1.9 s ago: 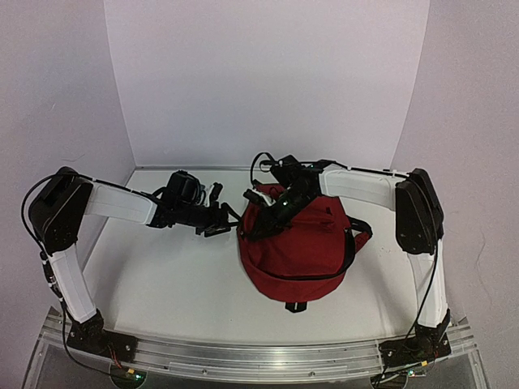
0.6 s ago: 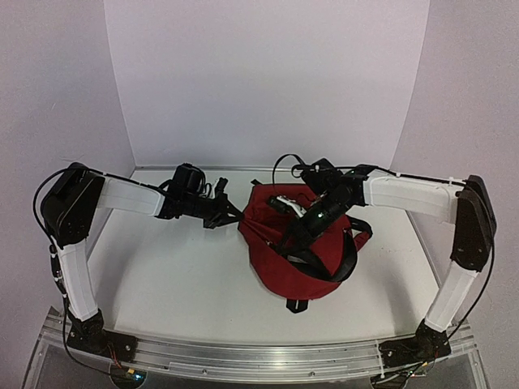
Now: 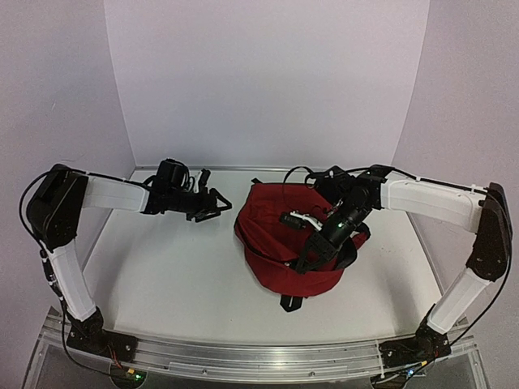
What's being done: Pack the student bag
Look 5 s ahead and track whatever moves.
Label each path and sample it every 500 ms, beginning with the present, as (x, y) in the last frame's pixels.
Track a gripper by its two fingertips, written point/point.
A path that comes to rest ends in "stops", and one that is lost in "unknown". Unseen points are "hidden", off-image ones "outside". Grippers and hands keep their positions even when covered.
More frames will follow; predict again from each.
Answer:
left gripper: (231, 207)/(232, 205) (249, 249)/(249, 244) (268, 290)/(266, 284) (274, 297)/(272, 289) (277, 293)/(276, 288) (276, 290)/(274, 285) (261, 289)/(260, 285) (243, 281)/(243, 277) (275, 277)/(273, 270) (277, 286)/(275, 279) (270, 265)/(264, 261)
right gripper: (297, 270)/(300, 272) (296, 271)/(299, 274) (295, 273)/(298, 276) (298, 272)/(301, 275) (298, 272)/(301, 275) (304, 274)/(307, 276) (328, 263)/(331, 266) (339, 258)/(341, 261) (336, 259)/(339, 261) (334, 260)/(337, 262) (324, 266)/(327, 268)

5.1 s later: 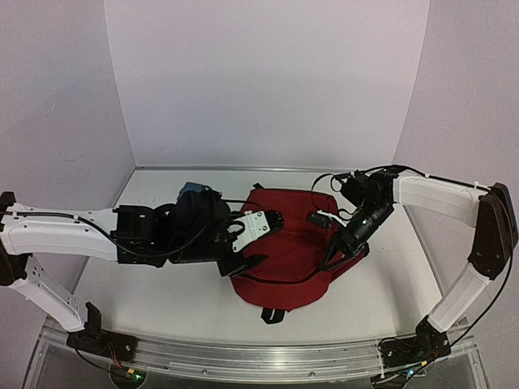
left gripper: (268, 257)/(261, 254) (308, 284)/(307, 277) (304, 286)/(303, 281) (298, 290)/(297, 285) (287, 283)/(286, 279) (275, 274)/(274, 270) (263, 266)/(262, 261) (254, 278)/(260, 266) (247, 285)/(257, 269) (245, 280)/(250, 271) (243, 239)/(246, 232)
right gripper: (321, 267)/(324, 270) (322, 265)/(325, 267) (327, 261)/(330, 264) (336, 252)/(339, 254) (339, 254)/(342, 257) (339, 261)/(343, 263) (340, 267)/(344, 270) (325, 218)/(328, 221) (316, 190)/(319, 192) (322, 223)/(327, 226) (308, 259)/(315, 262)

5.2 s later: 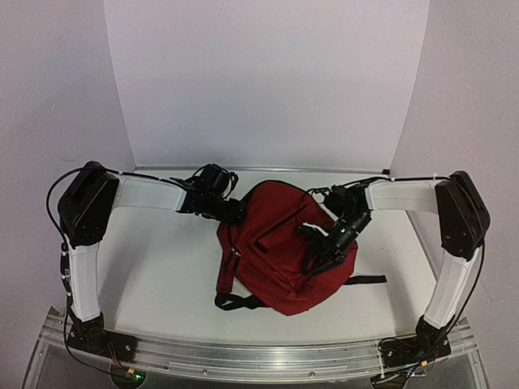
left gripper: (242, 222)/(245, 216) (230, 232)/(230, 224) (233, 233)/(234, 227) (237, 234)/(238, 229) (241, 235)/(242, 231) (240, 234)/(241, 230) (238, 233)/(238, 230) (230, 232)/(231, 229) (225, 230)/(226, 227) (216, 222)/(216, 218) (195, 203)/(192, 195)
right gripper: (302, 271)/(309, 275) (324, 201)/(337, 205) (309, 211)/(319, 215) (293, 221)/(301, 225) (278, 231)/(285, 234) (264, 240)/(271, 244) (257, 244)/(263, 248) (271, 234)/(275, 237) (300, 221)/(303, 224) (324, 215)/(327, 217) (319, 211)/(325, 214)

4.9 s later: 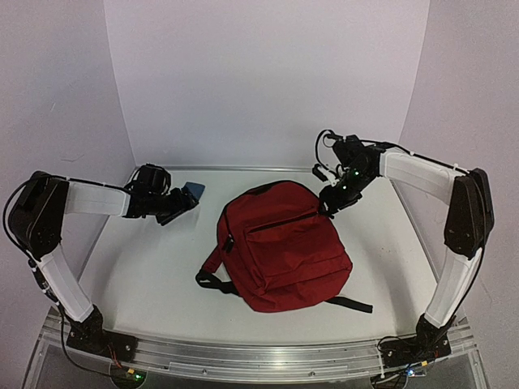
blue wallet: (191, 194) (191, 194) (193, 193) (195, 193) (198, 193) (212, 182) (226, 171) (235, 166) hidden hidden (277, 170)
left gripper: (197, 204)/(193, 195) (181, 197)/(188, 190) (183, 200)/(190, 194) (185, 197)/(186, 194) (188, 193)/(188, 190) (201, 180)/(201, 177) (214, 167)/(214, 164) (226, 159)/(226, 157) (226, 169)/(230, 156) (214, 172)/(221, 154) (223, 175)/(227, 166)
right gripper: (319, 212)/(324, 215) (318, 202)/(326, 206) (320, 208)/(326, 211) (319, 207)/(325, 210) (307, 200)/(312, 202) (283, 193)/(289, 191) (259, 186)/(265, 179) (243, 179)/(247, 170) (249, 177)/(252, 170) (271, 167)/(273, 166) (278, 165)/(280, 168)

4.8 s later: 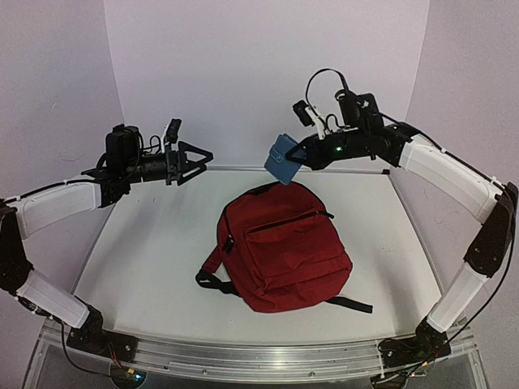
blue wallet: (285, 159) (268, 183) (265, 184) (265, 186) (247, 182) (236, 183) (221, 179) (236, 207) (224, 233) (217, 213) (218, 206)
left gripper: (207, 168)/(213, 156) (241, 182)/(242, 178) (253, 187)/(253, 183) (255, 185)/(255, 182) (239, 182)/(239, 179) (229, 182)/(229, 180) (219, 179)/(219, 177) (233, 212)/(234, 208) (227, 233)/(228, 230) (217, 213)/(218, 210) (216, 206)/(216, 202)
right gripper: (285, 156)/(287, 158) (270, 176)/(272, 179) (268, 176)/(270, 179) (271, 170)/(275, 176) (298, 211)/(305, 216) (296, 257)/(302, 261) (337, 259)/(343, 262) (337, 248)/(342, 251) (316, 220)/(321, 223) (309, 199)/(319, 203) (293, 215)/(301, 218)

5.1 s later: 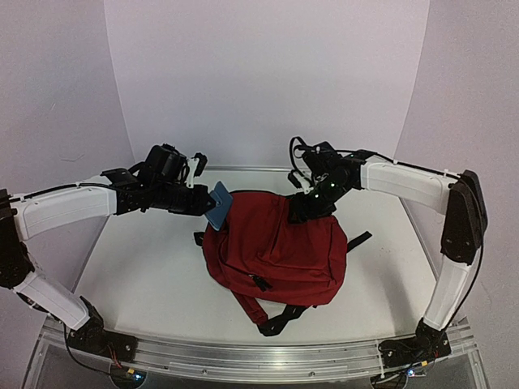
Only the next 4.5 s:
blue wallet: (218, 205) (220, 203) (221, 203) (221, 203) (221, 203) (221, 204) (229, 203) (248, 199) (268, 203) (278, 217)
left gripper: (216, 205)/(217, 202) (217, 203)/(218, 200) (217, 203)/(218, 200) (217, 203)/(218, 200) (217, 203)/(218, 200) (217, 204)/(218, 201) (225, 202)/(226, 199) (244, 198)/(245, 195) (263, 203)/(264, 201) (272, 217)/(273, 215)
right gripper: (289, 220)/(297, 223) (272, 227)/(279, 229) (274, 226)/(279, 228) (283, 221)/(290, 224) (279, 229)/(285, 231) (273, 224)/(279, 227) (280, 225)/(283, 226) (287, 221)/(291, 223) (293, 218)/(296, 220) (296, 216)/(299, 217)

